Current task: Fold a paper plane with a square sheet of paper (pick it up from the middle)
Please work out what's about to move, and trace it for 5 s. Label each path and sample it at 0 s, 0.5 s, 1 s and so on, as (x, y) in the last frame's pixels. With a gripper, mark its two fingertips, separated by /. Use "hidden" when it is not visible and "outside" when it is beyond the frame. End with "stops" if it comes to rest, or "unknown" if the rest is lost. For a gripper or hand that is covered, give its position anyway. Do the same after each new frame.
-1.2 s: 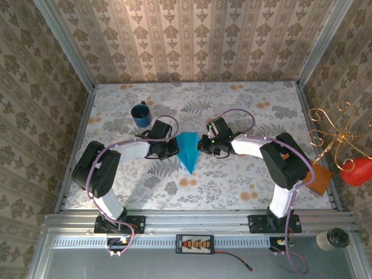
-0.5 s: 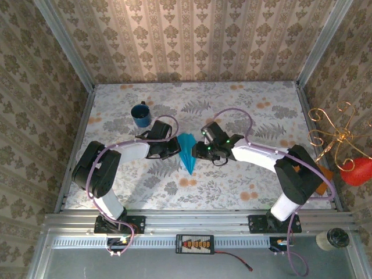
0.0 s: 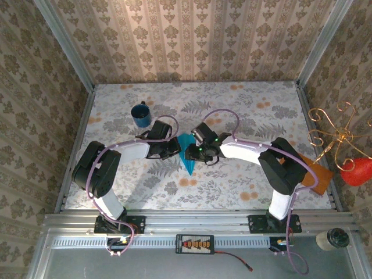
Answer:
blue folded paper plane: (188, 151) (188, 152) (188, 152) (189, 153) (193, 154) (197, 151) (202, 133) (205, 122) stops
robot's left gripper: (180, 150)/(180, 150) (180, 150)/(180, 150) (181, 151)/(181, 151) (180, 151)/(181, 151) (170, 148)/(175, 145) (151, 152)/(161, 145) (141, 157)/(157, 147) (144, 161)/(160, 152) (146, 163)/(162, 154) stops
robot's right gripper: (188, 156)/(195, 157) (185, 158)/(194, 158) (185, 159)/(195, 159) (187, 160)/(195, 159) (194, 159)/(198, 159) (199, 157)/(201, 157) (203, 129)/(204, 129) (207, 127)/(208, 127) (206, 130)/(212, 130) (207, 129)/(216, 129) (206, 126)/(216, 127)

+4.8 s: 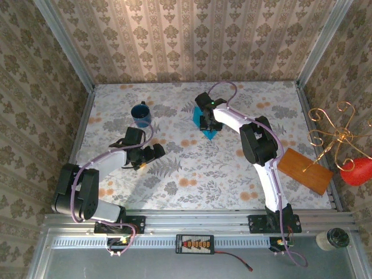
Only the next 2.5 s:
robot's left gripper: (146, 162)/(162, 154) (145, 156)/(162, 148) (133, 142)/(150, 133) (112, 140)/(132, 132) (103, 142)/(124, 136) (106, 137)/(126, 134)
robot's right gripper: (207, 127)/(216, 127) (205, 125)/(215, 125) (207, 117)/(219, 118) (232, 130)/(253, 130) (258, 135)/(280, 137) (254, 130)/(275, 132)

